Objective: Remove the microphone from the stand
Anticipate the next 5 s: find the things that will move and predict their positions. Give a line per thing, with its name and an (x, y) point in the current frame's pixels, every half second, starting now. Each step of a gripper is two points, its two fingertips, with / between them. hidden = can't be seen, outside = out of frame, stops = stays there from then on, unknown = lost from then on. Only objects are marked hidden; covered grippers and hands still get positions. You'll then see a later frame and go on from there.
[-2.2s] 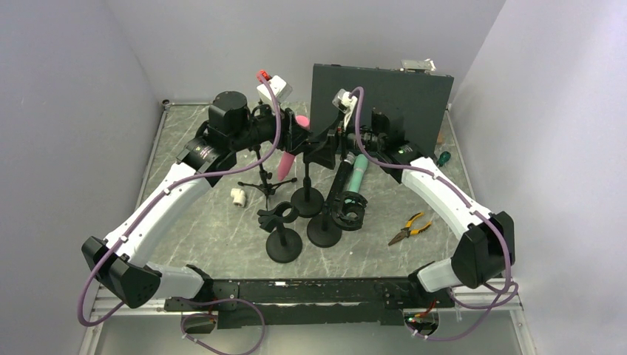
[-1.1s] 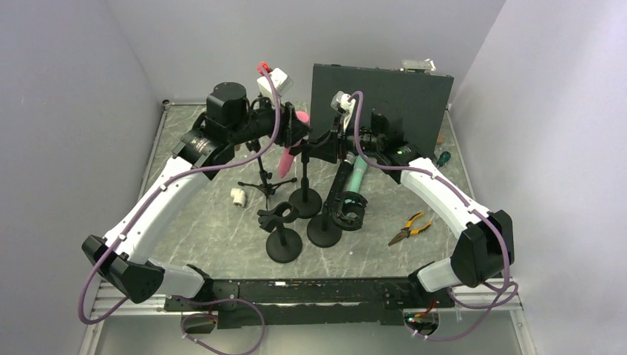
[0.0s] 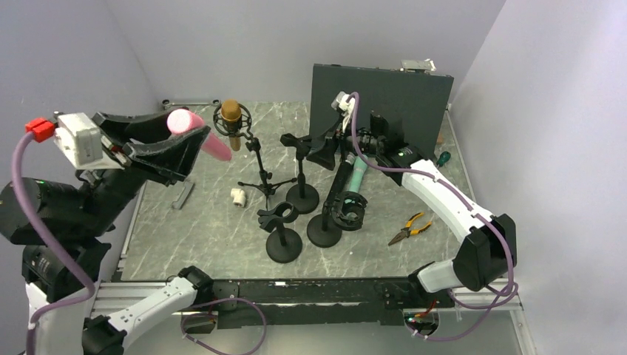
pink microphone: (199, 134) (232, 157) (253, 161) (267, 169) (283, 164) (341, 136) (415, 139) (394, 177) (377, 192) (371, 191) (369, 191)
robot's left gripper: (191, 107)/(209, 122) (228, 139)/(244, 148) (245, 131)/(256, 138) (262, 138)/(270, 146) (261, 136)/(276, 147) (192, 144)/(220, 156) (179, 150)/(210, 158) (189, 155)/(218, 162) (201, 161)/(228, 167) (200, 164)/(226, 170) (203, 166)/(229, 172)
robot's right gripper: (307, 157)/(318, 139) (308, 164)/(327, 145) (304, 169)/(321, 147) (271, 189)/(278, 170) (272, 185)/(273, 180) (342, 136)/(351, 133) (415, 146)/(424, 149) (384, 198)/(391, 201) (370, 196)/(376, 200) (364, 193)/(381, 204) (354, 158)/(376, 165)

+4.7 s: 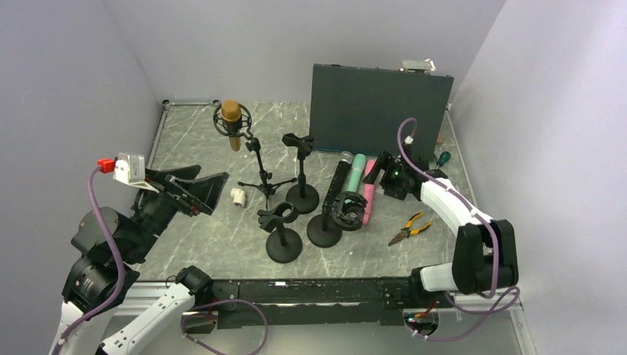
robot's left gripper: (200, 165)/(226, 171) (210, 167)/(235, 173) (222, 170)/(247, 176) (222, 171)/(247, 177) (222, 171)/(247, 177) (221, 173)/(247, 179) (222, 173)/(249, 179) (223, 148)/(255, 154) (202, 113)/(237, 114) (216, 105)/(244, 111) (225, 103)/(246, 109)
robot's right gripper: (365, 181)/(384, 191) (332, 147)/(350, 151) (307, 135)/(320, 141) (295, 135)/(307, 140) (297, 135)/(305, 138) (303, 161)/(312, 164) (303, 162)/(318, 163) (301, 151)/(322, 149) (282, 161)/(303, 156) (274, 163)/(296, 157) (281, 165)/(303, 159)

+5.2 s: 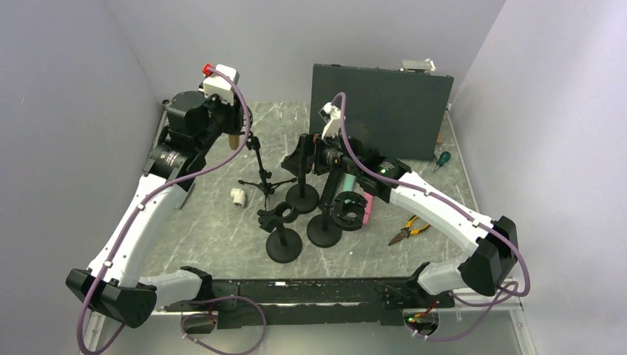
gold microphone: (231, 123) (232, 123) (232, 121) (233, 120) (228, 108) (220, 98) (217, 120) (252, 155) (273, 169) (289, 160) (369, 138)
robot's left gripper: (228, 102)/(243, 107) (229, 102)/(244, 107) (219, 100)/(252, 111) (228, 106)/(245, 111) (225, 94)/(244, 101) (208, 80)/(229, 87) (174, 105)/(195, 116) (237, 139)/(248, 147) (256, 145)/(264, 152) (249, 144)/(264, 154) (195, 147)/(221, 156)
robot's right gripper: (282, 164)/(305, 158) (283, 163)/(305, 157) (285, 163)/(308, 156) (289, 163)/(312, 157) (289, 164)/(313, 158) (288, 166)/(311, 160) (287, 167)/(310, 157) (273, 179)/(284, 156) (271, 192)/(276, 177) (278, 181)/(283, 172) (347, 137)/(358, 135)

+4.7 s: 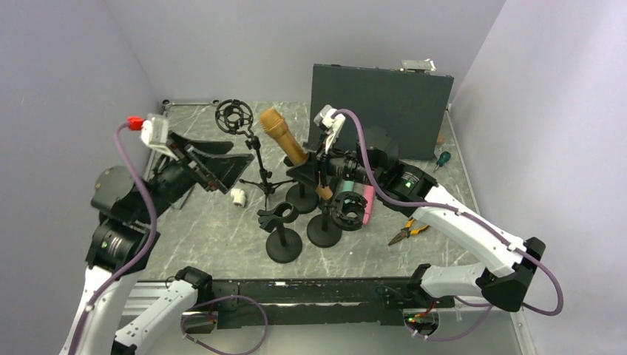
gold microphone: (295, 153) (409, 130) (408, 190) (397, 200) (393, 203) stops
black tripod stand with shock mount: (252, 150) (252, 150) (252, 150) (252, 150) (252, 150) (252, 150) (252, 150) (252, 150) (251, 148) (240, 141) (225, 161)
robot's left gripper: (232, 143)/(251, 154) (195, 148)/(222, 156) (191, 152)/(221, 162) (198, 157)/(227, 166) (200, 168)/(229, 175) (194, 174)/(226, 177) (222, 162)/(250, 160) (238, 152)/(262, 158) (260, 139)/(264, 141) (255, 130)/(258, 131) (228, 149)/(231, 150)
robot's right gripper: (288, 170)/(294, 162) (393, 137)/(405, 139) (398, 198)/(407, 202) (388, 206)/(397, 211) (382, 203)/(398, 211) (375, 156)/(397, 165) (344, 145)/(366, 148) (343, 153)/(365, 154) (345, 154)/(367, 155) (345, 154)/(367, 155) (338, 151)/(361, 149)

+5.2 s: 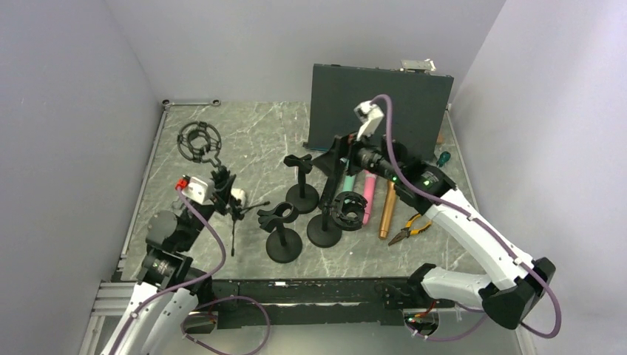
robot's left gripper: (231, 172)/(234, 173) (232, 179)/(234, 180) (234, 175)/(236, 176) (235, 173)/(237, 174) (235, 172)/(237, 173) (232, 171)/(234, 172) (207, 174)/(234, 175) (180, 190)/(203, 179) (190, 193)/(212, 180) (194, 193)/(216, 181) (195, 193)/(217, 182)
robot's right gripper: (313, 160)/(335, 151) (262, 184)/(276, 174) (249, 191)/(261, 183) (245, 204)/(255, 196) (243, 206)/(251, 200) (239, 206)/(243, 202) (241, 204)/(244, 200) (244, 199)/(247, 193) (246, 200)/(252, 189) (255, 200)/(265, 190) (244, 198)/(253, 191)

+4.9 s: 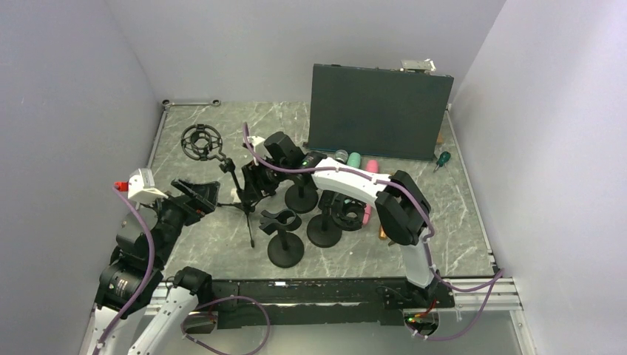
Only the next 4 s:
black tripod stand with shock mount: (226, 177) (227, 176) (226, 173) (228, 176) (230, 181) (232, 187) stops
robot's left gripper: (195, 193)/(217, 182) (195, 194)/(217, 183) (189, 198)/(212, 186) (194, 195)/(218, 184) (195, 196)/(219, 184) (200, 195)/(225, 185) (189, 178)/(218, 177) (143, 160)/(181, 166) (134, 156)/(174, 163)
robot's right gripper: (244, 198)/(253, 190) (246, 195)/(248, 193) (247, 191)/(250, 186) (254, 199)/(261, 188) (250, 195)/(261, 185) (254, 186)/(269, 173) (309, 143)/(338, 131) (424, 128)/(462, 135) (454, 138)/(489, 147)

